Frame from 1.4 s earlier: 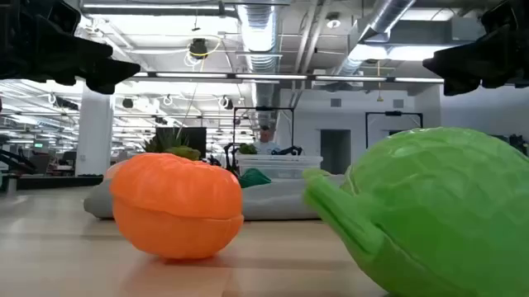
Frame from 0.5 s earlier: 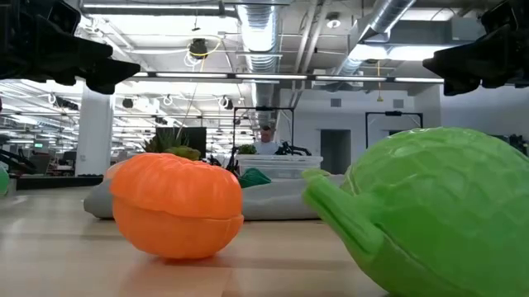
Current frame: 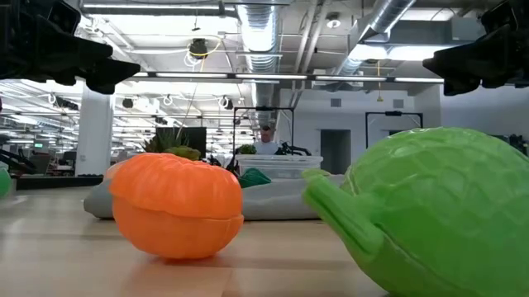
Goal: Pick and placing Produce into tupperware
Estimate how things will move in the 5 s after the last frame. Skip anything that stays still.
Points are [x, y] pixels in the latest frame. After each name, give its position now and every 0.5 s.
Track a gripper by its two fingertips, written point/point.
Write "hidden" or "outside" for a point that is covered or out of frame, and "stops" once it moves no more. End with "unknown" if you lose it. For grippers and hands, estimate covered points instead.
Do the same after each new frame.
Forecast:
robot's left gripper: [139, 68]/[112, 52] [139, 68]/[112, 52] [139, 68]/[112, 52] [138, 73]/[115, 36] [144, 89]/[142, 53] [144, 90]/[142, 56] [144, 90]/[141, 54] [144, 86]/[140, 48] [145, 80]/[140, 42] [133, 68]/[121, 19] [125, 109]/[105, 86]
robot's right gripper: [437, 57]/[426, 64] [436, 57]/[426, 64] [436, 57]/[426, 64] [436, 57]/[426, 64] [436, 57]/[426, 63] [436, 16]/[426, 34] [425, 30]/[418, 46] [426, 32]/[419, 48] [421, 30]/[409, 62] [419, 25]/[406, 63] [420, 24]/[407, 62]

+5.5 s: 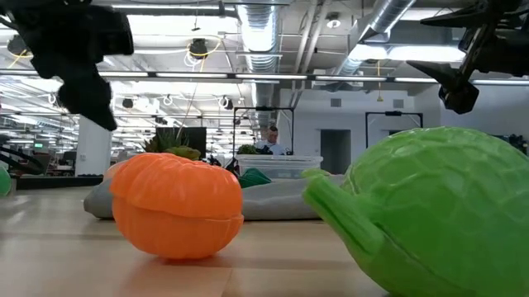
robot's left gripper: [114, 130]/[108, 107] [133, 121]/[146, 87] [132, 116]/[147, 92] [139, 125]/[152, 115] [127, 148]/[138, 151] [139, 145]/[152, 147] [124, 157]/[136, 161] [122, 175]/[136, 178] [120, 195]/[134, 196] [124, 195]/[136, 196] [126, 194]/[135, 196]

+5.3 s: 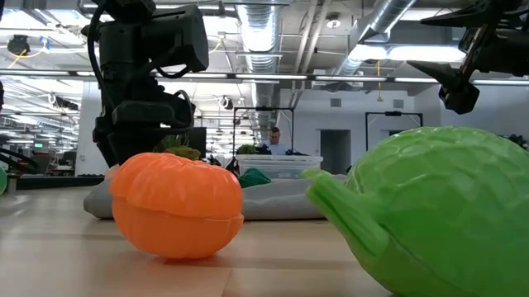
peach-colored toy fruit: [123, 179] [132, 167] [160, 141] [217, 100] [265, 88] [273, 101] [288, 133] [284, 149] [279, 153] stops
robot's left gripper: [128, 193]/[138, 196] [128, 192]/[137, 193] [159, 157]/[167, 152] [230, 108]/[241, 102] [269, 90]/[282, 84] [273, 109]/[288, 101] [287, 140]/[302, 136] [283, 156]/[297, 153] [279, 159]/[293, 156] [275, 162]/[290, 158] [275, 162]/[290, 158]
robot's right gripper: [422, 23]/[408, 61] [422, 23]/[408, 61] [422, 23]/[408, 62] [420, 27]/[407, 65] [418, 30]/[407, 67] [415, 34]/[406, 70] stops

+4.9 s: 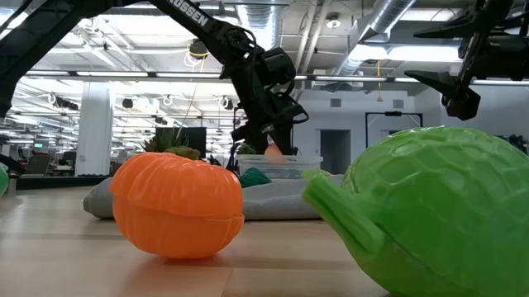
peach-colored toy fruit: [275, 154] [275, 154] [292, 176] [298, 176] stops
robot's left gripper: [274, 162]/[290, 159] [275, 161]/[290, 158] [276, 160]/[294, 155] [283, 120]/[297, 112] [237, 104]/[241, 93] [229, 91]/[228, 86] [228, 53]/[223, 49] [211, 94]/[211, 95] [195, 130]/[196, 140] [204, 144]/[207, 146] [208, 153]/[210, 151]
robot's right gripper: [414, 36]/[405, 72] [414, 40]/[405, 76] [414, 41]/[405, 77] [412, 50]/[406, 85] [412, 55]/[407, 91] [413, 54]/[407, 90] [416, 58]/[408, 93] [420, 54]/[409, 90] [421, 57]/[410, 92] [421, 60]/[410, 95] [419, 61]/[409, 96]

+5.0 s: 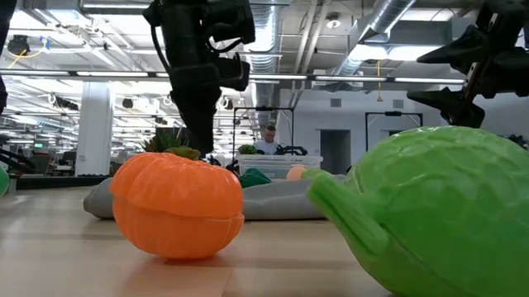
light green toy fruit: hidden hidden hidden hidden hidden hidden hidden hidden hidden [260, 131] [274, 117]
robot's left gripper: [208, 153]/[210, 151] [212, 172]/[213, 170] [212, 174]/[213, 173] [208, 175]/[208, 174] [207, 190]/[208, 192] [206, 192]/[207, 196] [204, 193]/[205, 195] [203, 193]/[204, 195] [218, 182]/[221, 181] [263, 142]/[269, 137] [273, 126]/[280, 124]

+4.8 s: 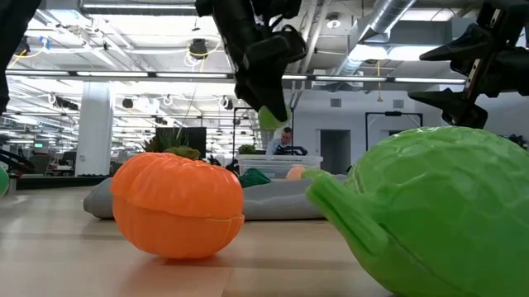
light green toy fruit: [274, 116] [274, 118] [276, 117] [276, 123] [274, 141] [273, 148] [272, 150] [271, 152] [269, 153] [269, 156] [269, 158]
robot's left gripper: [276, 125]/[283, 122] [276, 125]/[285, 124] [277, 123]/[288, 120] [276, 127]/[287, 122] [271, 152]/[284, 149] [273, 154]/[285, 152] [269, 157]/[280, 156] [272, 158]/[282, 156] [271, 157]/[281, 155] [283, 156]/[293, 154] [272, 163]/[280, 163]

